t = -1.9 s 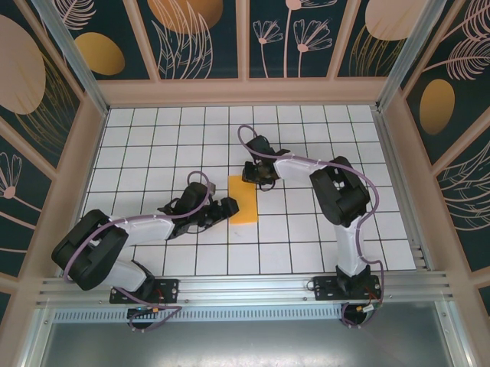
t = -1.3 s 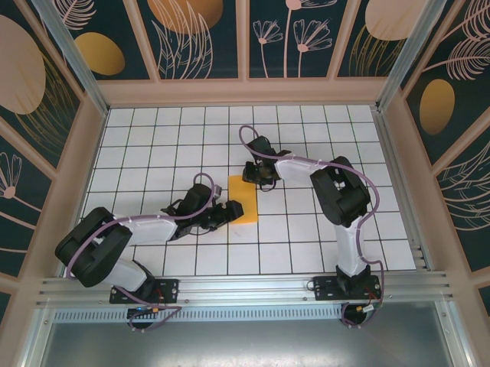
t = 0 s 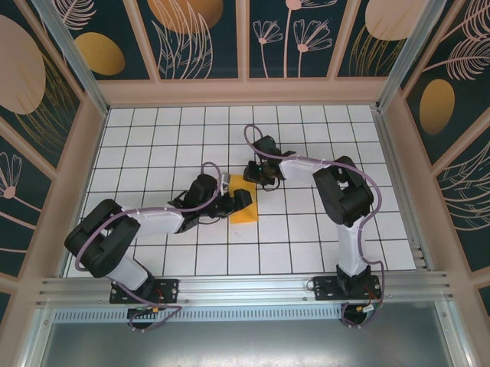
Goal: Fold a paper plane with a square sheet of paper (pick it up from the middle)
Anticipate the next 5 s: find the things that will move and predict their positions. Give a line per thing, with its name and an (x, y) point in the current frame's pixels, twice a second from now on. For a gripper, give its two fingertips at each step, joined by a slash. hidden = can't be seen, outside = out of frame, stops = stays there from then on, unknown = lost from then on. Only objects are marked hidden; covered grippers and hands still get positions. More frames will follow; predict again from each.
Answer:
robot's left gripper: (241, 206)/(253, 200) (245, 201)/(257, 195) (243, 200)/(251, 196) (242, 199)/(249, 196) (242, 199)/(248, 196) (241, 200)/(248, 197) (241, 198)/(247, 196) (243, 203)/(248, 201) (244, 202)/(250, 199) stops
robot's right gripper: (247, 178)/(254, 179) (248, 178)/(254, 179) (249, 176)/(255, 178) (260, 188)/(266, 189) (255, 196)/(260, 196) (255, 197)/(257, 198) stops

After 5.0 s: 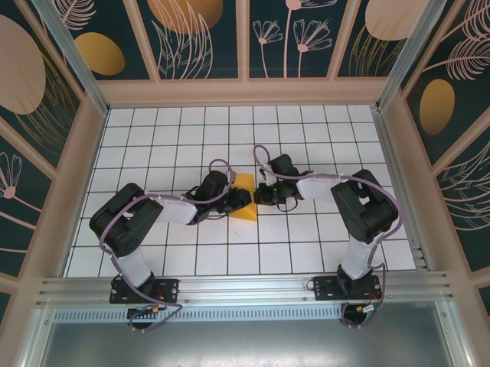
robot's right gripper: (255, 200)/(256, 201) (255, 200)/(256, 200) (255, 201)/(256, 201) (254, 201)/(255, 201) (255, 200)/(256, 200) (254, 200)/(257, 200) (252, 200)/(254, 200) (251, 215)/(253, 215) (253, 216)/(255, 217) (255, 218)/(256, 218) (252, 214)/(253, 214)

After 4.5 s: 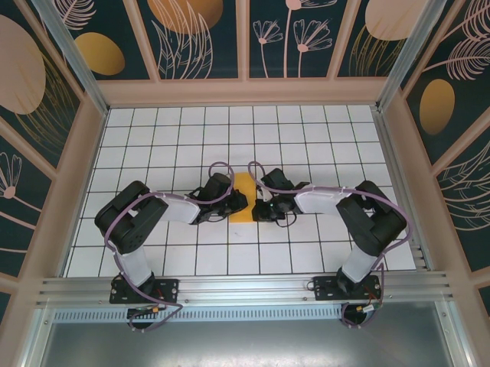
robot's left gripper: (244, 203)/(246, 202) (244, 203)/(246, 202) (244, 203)/(246, 202) (244, 203)/(246, 202) (244, 203)/(246, 202) (243, 202)/(245, 201) (235, 196)/(237, 195) (222, 188)/(226, 187) (235, 195)/(237, 194) stops
robot's right gripper: (255, 218)/(256, 218) (252, 214)/(254, 214) (260, 225)/(262, 225) (251, 209)/(253, 209) (254, 216)/(256, 216) (255, 216)/(256, 216) (254, 216)/(256, 216) (254, 216)/(256, 216) (254, 216)/(256, 216) (255, 215)/(257, 215) (250, 208)/(252, 208)

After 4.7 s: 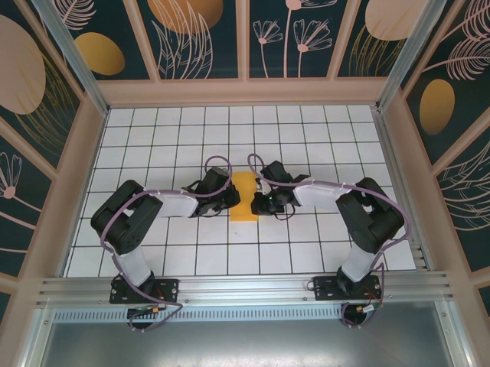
robot's left gripper: (236, 198)/(237, 198) (236, 198)/(237, 198) (236, 198)/(237, 198) (236, 198)/(237, 198) (236, 198)/(237, 198) (236, 197)/(239, 196) (231, 187)/(240, 183) (228, 199)/(238, 194) (232, 200)/(243, 195) (234, 197)/(245, 190) (234, 197)/(246, 190)
robot's right gripper: (254, 212)/(255, 212) (246, 206)/(248, 206) (244, 208)/(246, 208) (243, 208)/(245, 208) (250, 216)/(252, 216) (257, 216)/(259, 216) (254, 195)/(257, 196) stops

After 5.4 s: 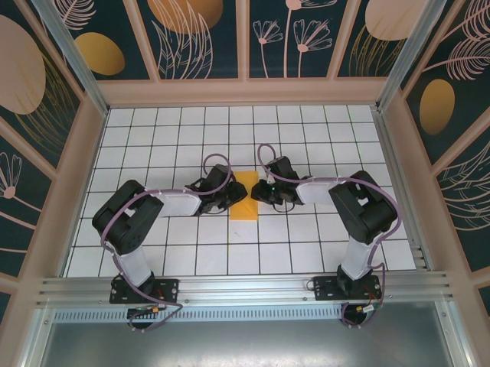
orange sheet of paper: (244, 196) (238, 189) (219, 185) (179, 184) (202, 186) (224, 187) (227, 188) (230, 190) (231, 192) (236, 196) (237, 199)
robot's left gripper: (238, 196)/(244, 193) (239, 194)/(240, 194) (213, 175)/(214, 174) (192, 179)/(193, 179) (224, 187)/(225, 188) (232, 192)/(243, 193) (216, 182)/(236, 179) (196, 196)/(216, 189) (200, 195)/(219, 188) (218, 195)/(228, 191) (227, 201)/(232, 199)
robot's right gripper: (253, 195)/(257, 196) (255, 185)/(264, 188) (280, 167)/(303, 176) (295, 166)/(318, 176) (297, 165)/(319, 176) (294, 171)/(315, 182) (257, 191)/(276, 199) (240, 203)/(252, 209) (239, 208)/(240, 208) (252, 213)/(253, 213) (251, 214)/(254, 215)

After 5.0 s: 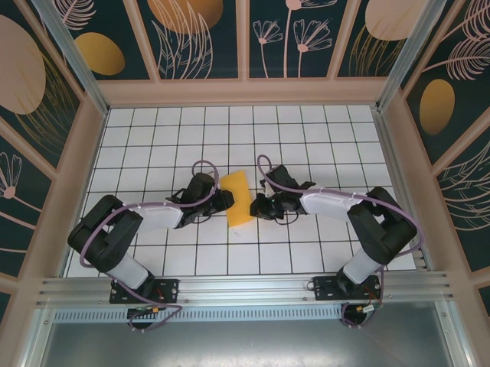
robot's left gripper: (227, 201)/(232, 199) (226, 203)/(232, 201) (222, 188)/(228, 187) (222, 192)/(226, 191) stops
robot's right gripper: (251, 214)/(254, 215) (254, 216)/(255, 216) (255, 215)/(256, 215) (247, 205)/(247, 205) (237, 202)/(238, 202) (234, 201)/(235, 201) stops

